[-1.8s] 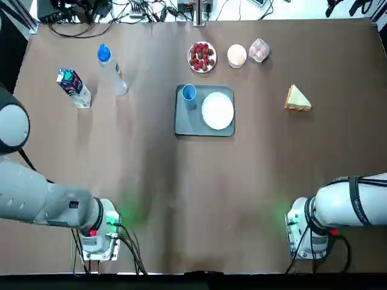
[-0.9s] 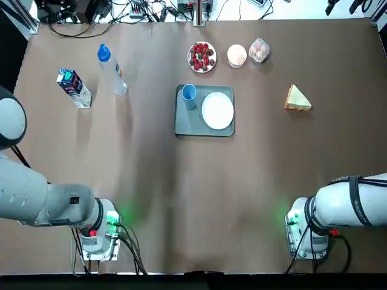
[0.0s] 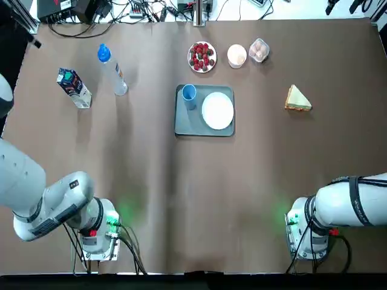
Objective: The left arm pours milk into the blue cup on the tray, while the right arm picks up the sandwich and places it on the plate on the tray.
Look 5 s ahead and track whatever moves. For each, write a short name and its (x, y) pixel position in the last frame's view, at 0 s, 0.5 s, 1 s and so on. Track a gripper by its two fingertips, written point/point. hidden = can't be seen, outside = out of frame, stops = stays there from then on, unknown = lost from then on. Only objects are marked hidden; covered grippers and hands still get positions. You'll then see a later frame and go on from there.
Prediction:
blue and white milk carton: (75, 89) (75, 89) (75, 89) (75, 89) (75, 89) (75, 89) (75, 89) (76, 88) (76, 86) (76, 78) (75, 58)
triangular sandwich: (297, 100) (297, 100) (297, 100) (297, 100) (297, 100) (297, 100) (297, 100) (297, 100) (297, 100) (295, 98) (291, 94)
left gripper: (39, 46)/(38, 25) (36, 61)/(30, 45) (45, 81)/(42, 65) (54, 93)/(53, 78) (62, 97)/(61, 77) (70, 99)/(68, 77) (75, 99)/(74, 79) (78, 98)/(77, 81) (80, 97)/(79, 81) (79, 89)/(79, 73) (76, 70)/(78, 53)
right gripper: (328, 14)/(351, 13) (326, 13)/(349, 12) (322, 16)/(345, 13) (322, 18)/(345, 16) (323, 19)/(346, 17) (318, 31)/(341, 29) (306, 59)/(324, 59) (303, 79)/(317, 78) (300, 90)/(311, 88) (295, 94)/(304, 91) (291, 90)/(299, 87)

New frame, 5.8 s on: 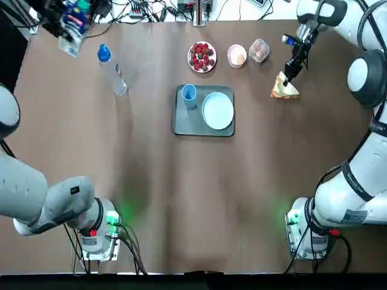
blue and white milk carton: (74, 27) (115, 45) (144, 59) (158, 67) (164, 71) (169, 74) (167, 69) (163, 62) (129, 37) (88, 27) (75, 47)
triangular sandwich: (284, 88) (246, 86) (222, 95) (216, 100) stops
left gripper: (71, 40)/(77, 21) (109, 57)/(116, 39) (137, 70)/(143, 53) (152, 77)/(157, 61) (160, 80)/(163, 64) (167, 84)/(169, 68) (165, 79)/(166, 62) (160, 72)/(162, 55) (123, 47)/(128, 29) (82, 38)/(88, 20) (74, 58)/(78, 41)
right gripper: (284, 85)/(290, 81) (247, 82)/(251, 78) (223, 91)/(228, 88) (222, 89)/(229, 88) (230, 79)/(239, 79) (237, 69)/(249, 71) (264, 42)/(280, 44) (297, 11)/(317, 12) (313, 6)/(336, 7) (319, 7)/(342, 7) (319, 7)/(343, 7)

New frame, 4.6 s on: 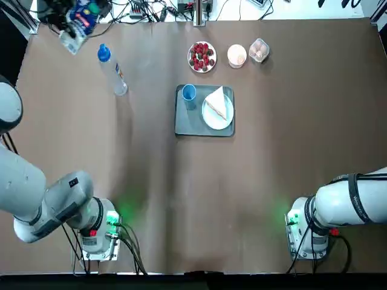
blue and white milk carton: (79, 25) (74, 52) (70, 79) (76, 88) (80, 93) stops
left gripper: (74, 36)/(80, 18) (74, 64)/(77, 46) (74, 92)/(74, 74) (79, 99)/(79, 83) (82, 105)/(82, 86) (79, 108)/(79, 85) (71, 108)/(70, 85) (59, 82)/(61, 62) (60, 48)/(65, 29) (90, 41)/(93, 23) (109, 40)/(109, 23)

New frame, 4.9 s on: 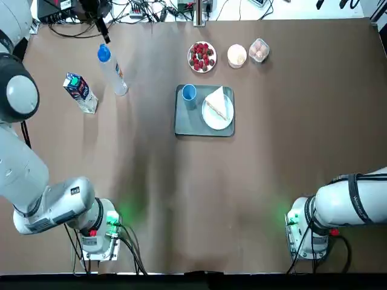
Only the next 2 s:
left gripper: (109, 42)/(108, 25) (109, 34)/(110, 18) (101, 27)/(106, 12) (90, 23)/(97, 8) (90, 23)/(96, 7)

